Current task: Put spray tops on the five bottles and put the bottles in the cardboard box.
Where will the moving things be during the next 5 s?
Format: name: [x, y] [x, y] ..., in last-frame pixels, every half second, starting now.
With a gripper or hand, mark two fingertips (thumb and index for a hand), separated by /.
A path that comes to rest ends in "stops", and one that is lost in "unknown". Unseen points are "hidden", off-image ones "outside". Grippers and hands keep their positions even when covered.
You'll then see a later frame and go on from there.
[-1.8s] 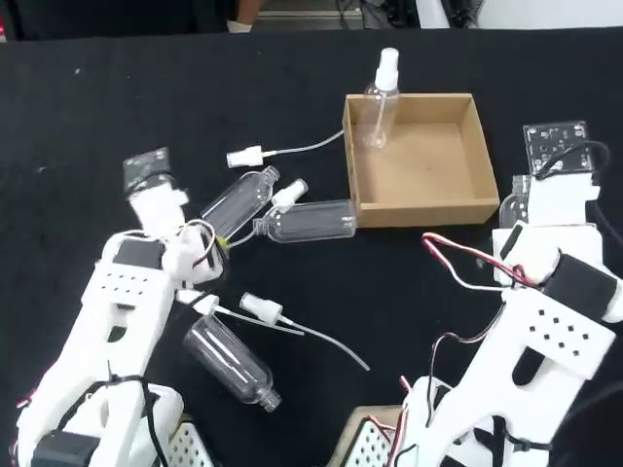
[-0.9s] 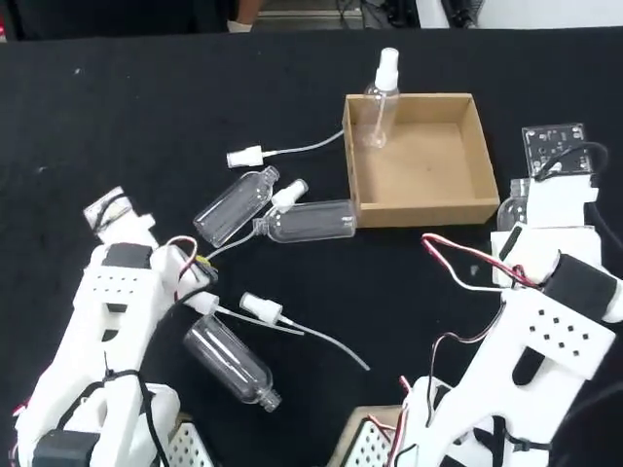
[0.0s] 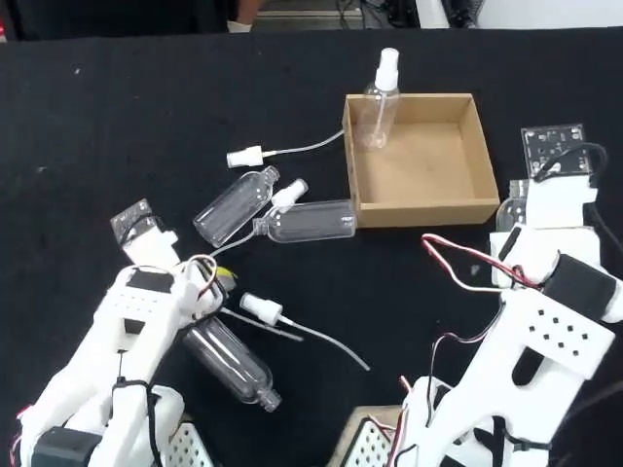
clear plastic bottle: [516, 219] [513, 221] [513, 222] [513, 222] [513, 222] [511, 222] [505, 223] [392, 207] [324, 189] [309, 194] [309, 195]
white spray top with tube: [229, 312] [225, 315] [223, 313] [224, 309] [223, 307] [217, 297] [201, 259] [164, 232] [171, 156] [225, 92] [248, 65]
clear plastic bottle: [231, 362] [231, 362] [231, 362] [231, 362] [231, 362] [216, 376] stops
left gripper: [200, 311]/[235, 283] [201, 302]/[222, 286] [199, 299]/[218, 284] [205, 297]/[224, 284] [206, 291]/[226, 280] [200, 274]/[223, 265] [183, 232]/[207, 224] [151, 179]/[177, 174] [141, 94]/[171, 88] [193, 29]/[228, 23] [218, 5]/[253, 5]
right gripper: [495, 225]/[535, 225] [493, 227]/[533, 227] [493, 228]/[532, 228] [493, 228]/[532, 228] [493, 228]/[532, 228] [491, 228]/[531, 228] [484, 229]/[525, 228] [372, 219]/[415, 210] [301, 207]/[347, 192] [285, 211]/[332, 196] [284, 211]/[331, 197]

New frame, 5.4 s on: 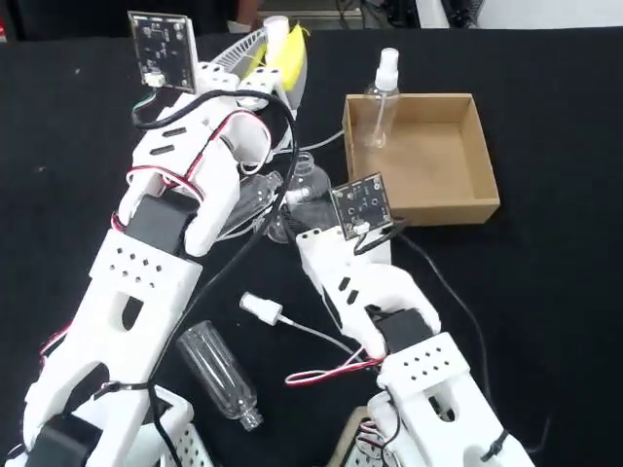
clear plastic bottle: [309, 195] [309, 195] [309, 195] [309, 195] [309, 195] [309, 195] [309, 195] [320, 195] [353, 195] [379, 190] [416, 187]
white spray top with tube: [287, 85] [286, 83] [293, 88] [276, 76] [292, 93] [304, 152] [305, 169] [317, 170] [352, 170] [379, 164] [419, 158]
clear plastic bottle: [219, 374] [219, 374] [219, 374] [219, 374] [219, 374] [219, 374] [219, 374] [219, 374] [219, 374] [233, 363] [233, 330]
white spray top with tube: [294, 325] [294, 325] [294, 325] [294, 325] [294, 325] [294, 325] [294, 325] [294, 325] [294, 325] [294, 325] [304, 299]
left gripper: [267, 27]/[299, 24] [265, 23]/[300, 20] [274, 27]/[309, 25] [252, 13]/[287, 10] [272, 34]/[306, 33] [288, 103]/[320, 103] [250, 113]/[305, 107] [166, 193]/[208, 191] [200, 330]/[207, 359] [228, 342]/[223, 380] [223, 314]/[229, 350]
right gripper: [284, 211]/[331, 197] [284, 211]/[331, 197] [284, 211]/[331, 197] [284, 211]/[331, 197] [284, 211]/[331, 197] [284, 211]/[331, 197] [284, 211]/[331, 197] [295, 210]/[341, 197] [328, 205]/[372, 197] [353, 199]/[398, 192] [385, 191]/[437, 187]

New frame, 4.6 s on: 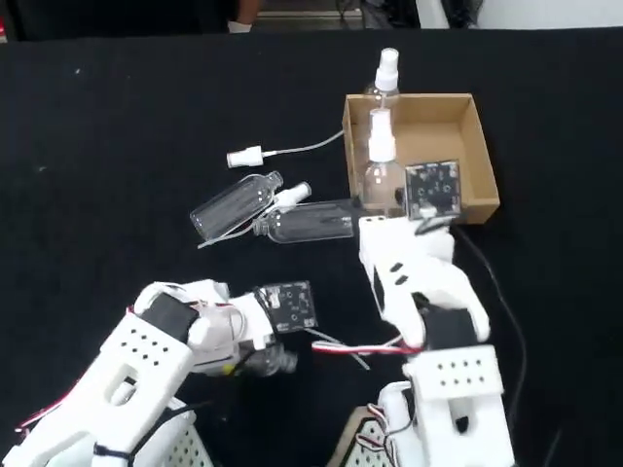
clear plastic bottle: [384, 189] [424, 187] [524, 185] [579, 195] [611, 204] [604, 215] [608, 221] [605, 226] [595, 236] [587, 248] [589, 247]
white spray top with tube: [384, 162] [427, 157] [531, 157] [587, 180] [619, 193] [614, 197] [617, 210] [616, 216] [613, 223] [613, 234] [614, 235]
clear plastic bottle: [237, 360] [232, 322] [214, 328] [203, 334] [195, 329] [195, 316] stops
white spray top with tube: [294, 325] [307, 293] stops
left gripper: [234, 339]/[228, 377] [220, 307]/[230, 343] [204, 314]/[216, 351] [196, 318]/[207, 356] [191, 312]/[205, 350] [183, 281]/[211, 309] [172, 241]/[217, 251] [171, 229]/[220, 230] stops
right gripper: [357, 197]/[403, 191] [392, 190]/[445, 186] [490, 185]/[543, 195] [556, 198]/[593, 214] [594, 204]/[621, 225] [591, 203]/[621, 227] [592, 210]/[621, 235] [590, 213]/[621, 241] [582, 221]/[613, 253] [573, 230]/[602, 264] [574, 229]/[603, 262]

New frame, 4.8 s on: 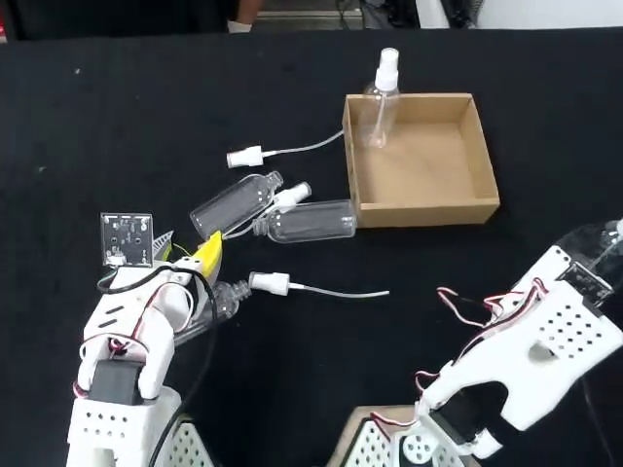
clear plastic bottle: [585, 251] [594, 241] [601, 233] [604, 226] [596, 187] [498, 133] [450, 116] [434, 120] [425, 124] stops
white spray top with tube: [613, 238] [614, 230] [615, 223] [615, 223] hidden [467, 87] [457, 95] [439, 100] [429, 105] stops
right gripper: [569, 233]/[599, 268] [581, 222]/[611, 255] [590, 213]/[620, 244] [595, 207]/[621, 238] [591, 166]/[606, 197] [481, 107]/[520, 126] [430, 91]/[476, 102] [414, 95]/[459, 101] [405, 99]/[449, 102] stops
human hand: outside outside outside outside outside [539, 447]/[548, 436] [514, 449]/[522, 428] [486, 439]/[493, 416] [477, 435]/[482, 415] [473, 439]/[478, 420] [471, 441]/[475, 423]

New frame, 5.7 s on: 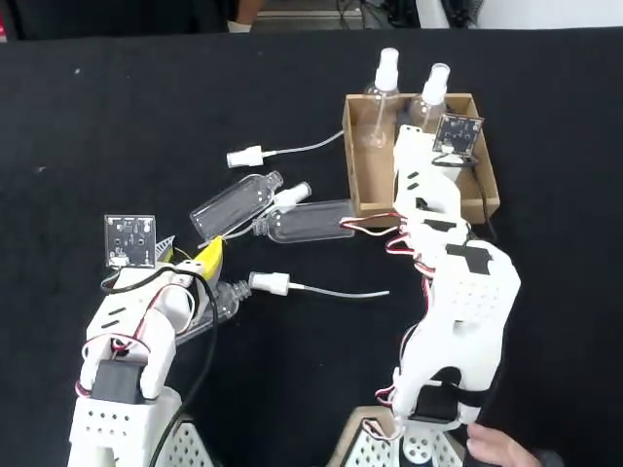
clear plastic bottle: [425, 124] [431, 125] [432, 126] [434, 131] [435, 133] [434, 134] [434, 134] [434, 134] [434, 134] [428, 127] [425, 124]
white spray top with tube: [431, 105] [438, 106] [439, 108] [441, 111] [443, 113] [442, 113] [442, 113] [442, 113] [442, 113] [435, 107] [432, 103]
right gripper: [407, 99]/[449, 107] [411, 100]/[455, 107] [411, 102]/[459, 110] [415, 108]/[472, 120] [419, 103]/[475, 118] [418, 109]/[475, 123] [413, 146]/[465, 156] [440, 157]/[480, 164] [434, 159]/[468, 163] [422, 151]/[454, 155] [413, 148]/[444, 152]
human hand: [468, 445]/[470, 427] [468, 456]/[469, 436] [467, 458]/[467, 440] [472, 465]/[473, 448] [474, 465]/[477, 455] outside outside outside outside outside outside

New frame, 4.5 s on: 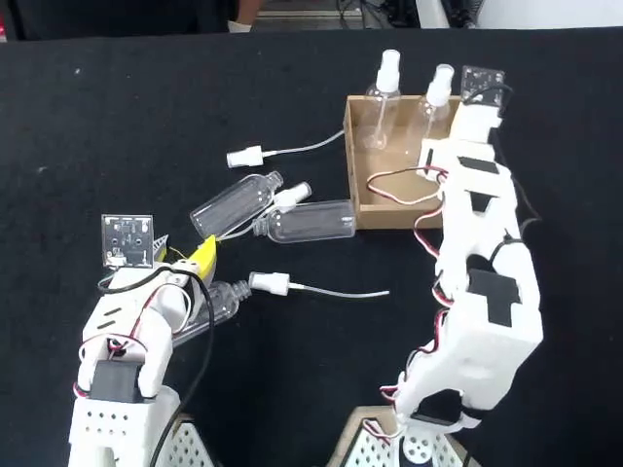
clear plastic bottle: [428, 127] [425, 124] [423, 120] stops
white spray top with tube: [435, 107] [432, 103] [429, 99] stops
clear plastic bottle: [196, 314] [196, 314] [196, 314] [196, 314] [196, 314] [196, 314] [196, 314] [204, 323] [216, 310] [250, 309] hidden
left gripper: [168, 234]/[214, 234] [168, 234]/[214, 234] [168, 234]/[214, 234] [168, 232]/[214, 233] [169, 235]/[214, 237] [170, 254]/[213, 261] [173, 298]/[202, 323] [183, 315]/[210, 348] [199, 300]/[227, 328] [231, 306]/[253, 338] [289, 300]/[306, 335]
right gripper: [422, 151]/[454, 155] [413, 148]/[444, 152] [406, 145]/[438, 149] [407, 141]/[440, 146] [410, 151]/[445, 155] [419, 176]/[460, 180] [414, 219]/[466, 222] [438, 243]/[487, 250] [456, 253]/[499, 263] [511, 271]/[547, 289] [525, 276]/[561, 297]

